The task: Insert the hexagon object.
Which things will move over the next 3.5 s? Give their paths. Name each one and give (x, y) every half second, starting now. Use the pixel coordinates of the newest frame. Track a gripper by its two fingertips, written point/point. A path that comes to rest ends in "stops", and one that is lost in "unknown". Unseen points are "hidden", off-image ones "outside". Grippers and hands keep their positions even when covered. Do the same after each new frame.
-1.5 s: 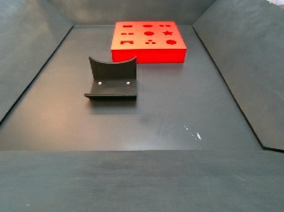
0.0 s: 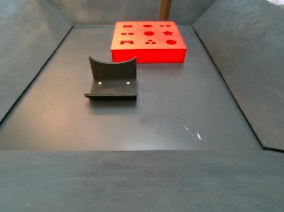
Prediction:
brown hexagonal peg: (166, 3) (169, 10) (173, 19) (175, 24) (175, 25) (174, 25) (171, 27) (170, 31)
robot gripper: outside (163, 6)/(177, 6) (167, 15)/(181, 15) (169, 20)/(182, 20) (169, 21)/(182, 21) (168, 21)/(182, 21) (165, 23)/(178, 23) (164, 29)/(177, 29)

